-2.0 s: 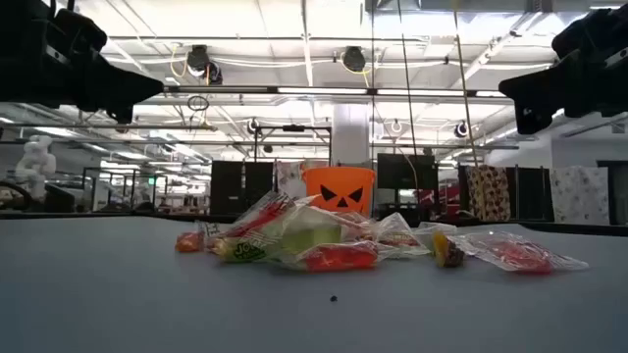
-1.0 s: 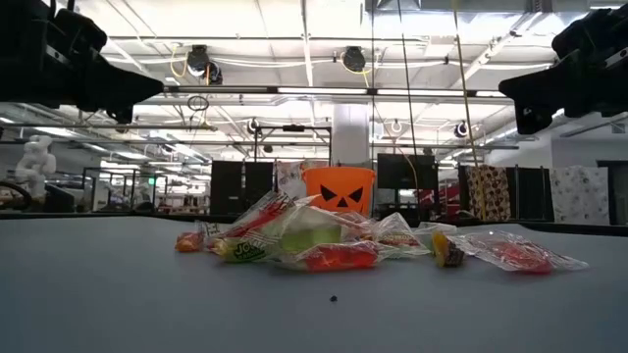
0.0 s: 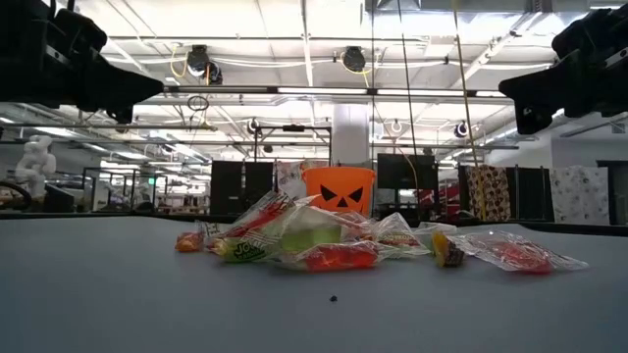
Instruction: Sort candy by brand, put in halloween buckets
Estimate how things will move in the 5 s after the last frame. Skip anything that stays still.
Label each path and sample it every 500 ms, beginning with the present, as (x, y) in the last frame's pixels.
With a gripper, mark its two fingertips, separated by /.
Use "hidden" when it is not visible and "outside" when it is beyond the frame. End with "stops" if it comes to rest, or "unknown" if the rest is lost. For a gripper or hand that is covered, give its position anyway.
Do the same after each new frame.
robot's left gripper: (161, 88)/(160, 86) (161, 88)/(160, 87) (161, 88)/(160, 86) (161, 88)/(160, 86) (161, 88)/(160, 86) (161, 88)/(160, 86) (162, 82)/(160, 81) outside outside (226, 4)/(226, 4) (235, 3)/(235, 2)
robot's right gripper: (499, 88)/(499, 88) (499, 88)/(499, 88) (499, 88)/(499, 88) (499, 88)/(499, 88) (499, 88)/(499, 88) (499, 88)/(499, 88) (498, 87)/(498, 87) (499, 86)/(499, 86) (499, 87)/(499, 87) (498, 81)/(498, 81) outside

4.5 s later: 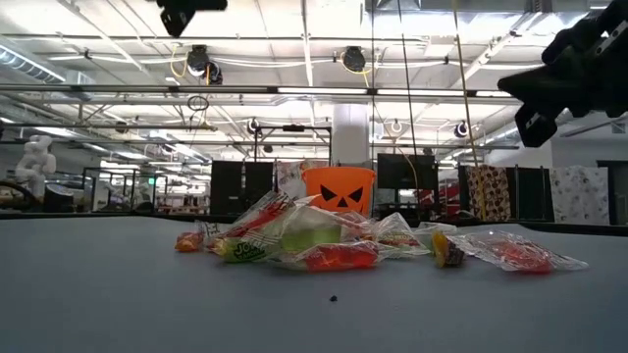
robot's left gripper: (226, 4)/(226, 4) (235, 3)/(235, 2) (234, 4)/(234, 4) (241, 34)/(241, 34) (250, 74)/(250, 72) (238, 131)/(232, 121) (209, 153)/(186, 148) (210, 186)/(180, 190) (200, 241)/(166, 247) (197, 238)/(172, 240) (195, 239)/(175, 240)
robot's right gripper: (498, 81)/(498, 81) outside (421, 29)/(421, 29) (391, 125)/(391, 125) (382, 121)/(382, 121) (386, 118)/(386, 118) (380, 115)/(380, 115) (377, 111)/(377, 111) (377, 111)/(377, 111) (381, 116)/(381, 116) (380, 116)/(380, 116)

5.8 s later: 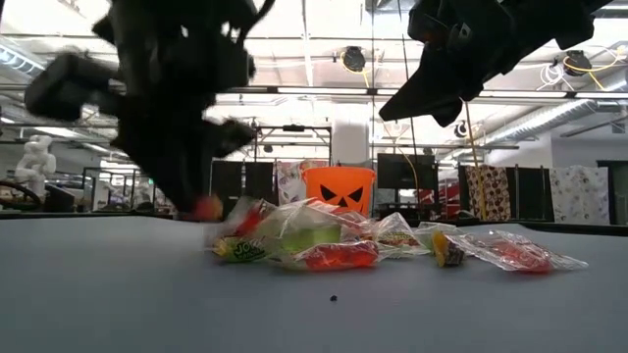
small red-orange wrapped candy: (205, 209) (267, 22) hidden hidden hidden hidden hidden hidden hidden hidden hidden
long red candy in clear wrapper: (244, 223) (213, 240) stops
robot's left gripper: (198, 207)/(187, 207) (268, 24)/(265, 28) outside outside outside outside outside outside (234, 84)/(236, 82) (288, 184)/(287, 184) (303, 222)/(296, 225)
robot's right gripper: (380, 116)/(380, 116) (380, 115)/(380, 115) (386, 121)/(386, 121) (388, 118)/(388, 118) (387, 118)/(387, 118) (386, 118)/(386, 118) (386, 118)/(386, 118) (387, 119)/(387, 119) (369, 89)/(369, 89) (393, 135)/(393, 135) (402, 136)/(402, 136)

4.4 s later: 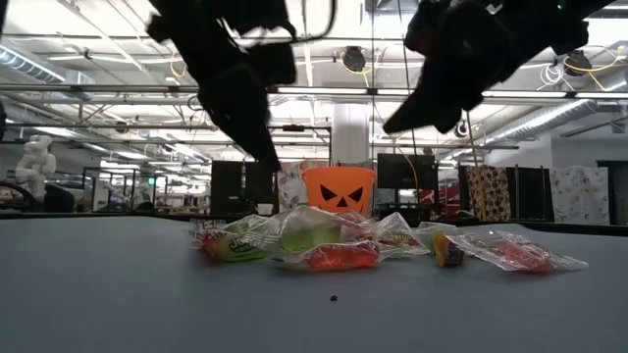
robot's left gripper: (278, 171)/(278, 171) (302, 217)/(295, 220) (302, 234)/(295, 236) (300, 236)/(297, 237) (312, 69)/(310, 67) outside outside outside outside outside outside
robot's right gripper: (385, 130)/(385, 130) (401, 136)/(401, 136) (404, 132)/(404, 132) (404, 132)/(404, 132) (404, 132)/(404, 132) (402, 130)/(402, 130) (401, 128)/(401, 128) (401, 128)/(401, 128) (401, 128)/(401, 128) (399, 126)/(399, 126) (395, 121)/(395, 121)

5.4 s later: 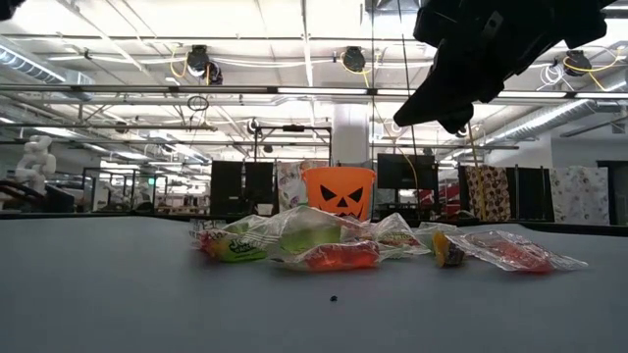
red ring gummies in clear wrapper: hidden hidden hidden hidden hidden hidden hidden hidden (384, 188) (393, 55) (422, 10)
robot's left gripper: outside outside outside outside outside (221, 81)/(220, 84) (241, 90)/(240, 91) (241, 90)/(239, 91) (241, 90)/(239, 91) (241, 90)/(239, 90) (249, 84)/(248, 83)
robot's right gripper: (395, 121)/(395, 121) (389, 117)/(389, 117) (388, 116)/(388, 116) (382, 105)/(382, 105) (368, 103)/(368, 105) (389, 210)/(388, 210) (395, 233)/(388, 232) (394, 245)/(391, 244) (394, 200)/(394, 201) (399, 54)/(399, 54) (430, 26)/(430, 26)

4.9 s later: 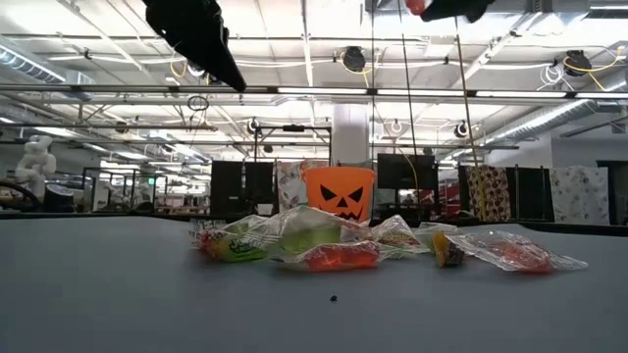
red ring gummies in clear wrapper: (415, 5) (431, 19) (424, 19) hidden (407, 1) (408, 2) (392, 17) (391, 32) (402, 29) (448, 21) (494, 13)
robot's left gripper: (245, 87)/(244, 87) (258, 76)/(258, 75) (264, 70)/(265, 68) stops
robot's right gripper: (421, 19)/(421, 19) (439, 30)/(439, 30) (428, 30)/(428, 30) outside (412, 6)/(412, 6) (413, 9)/(413, 9) (401, 30)/(401, 30) (402, 43)/(402, 43) (411, 40)/(411, 40) (417, 53)/(417, 53) (453, 45)/(453, 45)

